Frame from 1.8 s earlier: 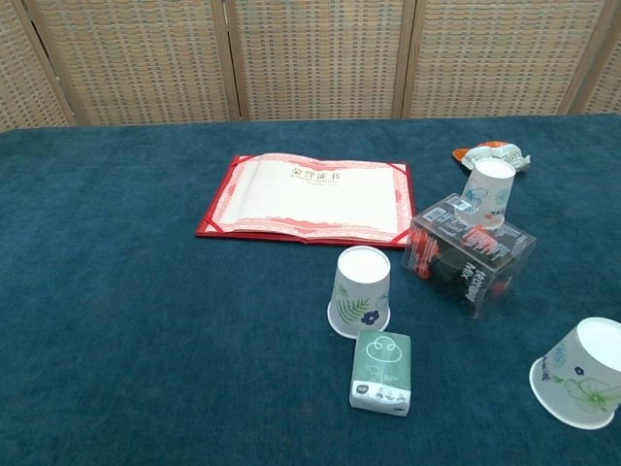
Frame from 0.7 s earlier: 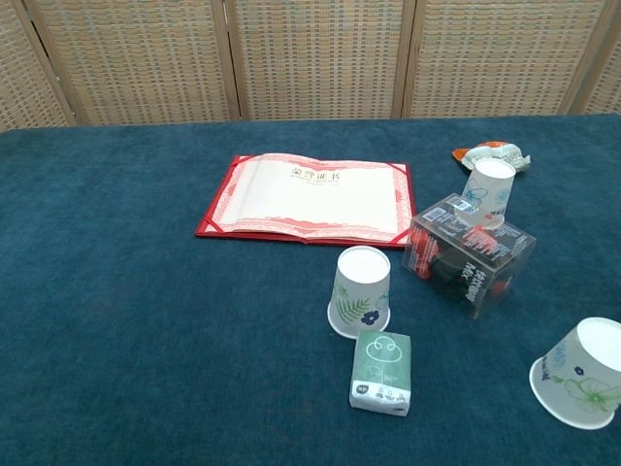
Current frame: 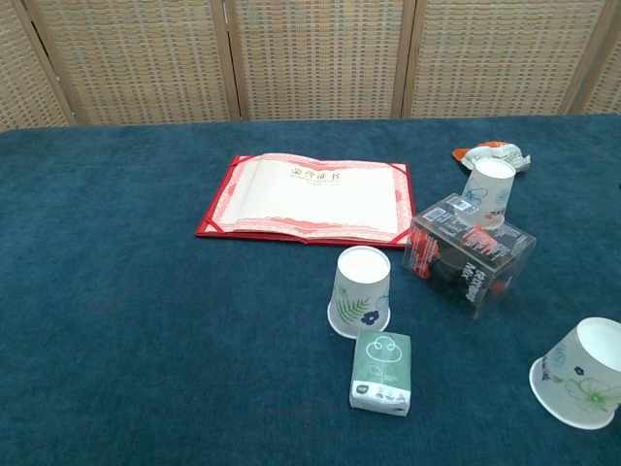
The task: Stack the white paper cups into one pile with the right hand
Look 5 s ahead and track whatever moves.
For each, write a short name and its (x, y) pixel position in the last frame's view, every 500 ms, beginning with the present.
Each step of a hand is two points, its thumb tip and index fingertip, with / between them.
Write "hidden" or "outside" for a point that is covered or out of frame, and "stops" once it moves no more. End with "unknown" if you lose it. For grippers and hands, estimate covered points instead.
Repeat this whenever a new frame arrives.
white paper cup with green flower: (582, 374) (582, 374) (582, 374) (582, 374) (582, 374) (584, 376) (581, 357) (546, 288) (470, 243) (403, 251) (369, 250)
five-fingered robot hand: outside (619, 340)/(560, 269) (619, 361)/(558, 285) (619, 376)/(560, 297) (619, 387)/(563, 308) (618, 395)/(573, 322) (613, 378)/(578, 310) (572, 308)/(541, 240) (490, 263)/(458, 193) (419, 270)/(389, 203) (380, 268)/(355, 206)

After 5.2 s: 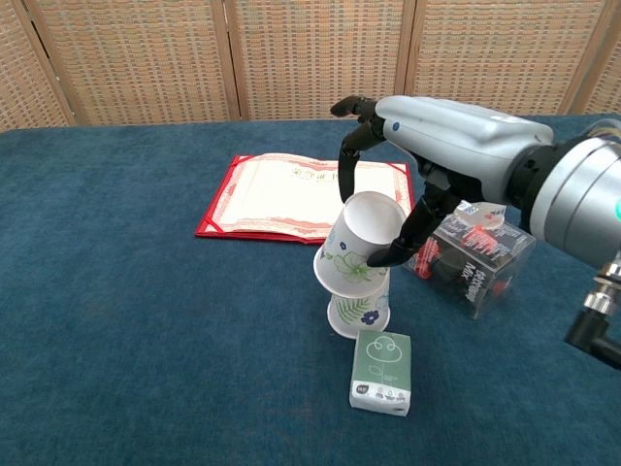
white paper cup with green flower: (359, 245) (362, 253) (359, 286) stops
white paper cup with blue flower: (485, 194) (485, 194) (485, 194) (485, 194) (485, 194) (485, 194) (485, 194) (486, 195) (486, 190) (470, 148) (451, 107)
five-fingered robot hand: (369, 261)/(346, 201) (369, 270)/(346, 214) (391, 238)/(351, 158) (426, 180)/(391, 108) (468, 159)/(441, 102) (484, 178)/(461, 127) (496, 188)/(474, 142) (497, 197)/(480, 158) (493, 195)/(479, 158) (482, 153)/(466, 112) (470, 116)/(447, 64)

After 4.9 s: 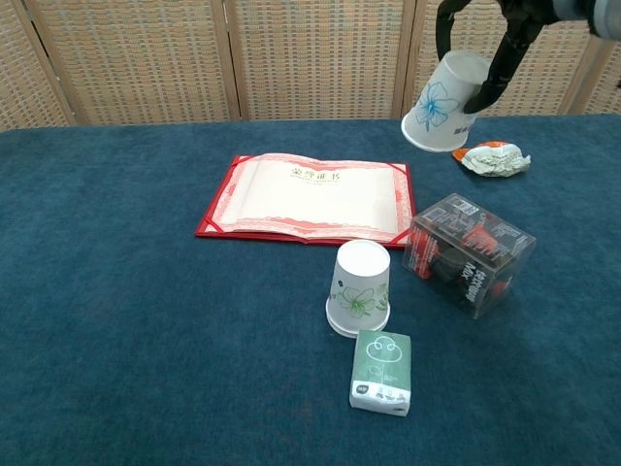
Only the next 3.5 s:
white paper cup with blue flower: (447, 102) (466, 129) (421, 212) (401, 235) (385, 238) (370, 243) (362, 269) (360, 282)
five-fingered robot hand: (465, 110)/(443, 59) (492, 141)/(461, 82) (446, 227)/(413, 167) (424, 251)/(393, 192) (407, 253)/(378, 196) (391, 258)/(361, 203) (404, 262)/(355, 182) (513, 275)/(450, 156)

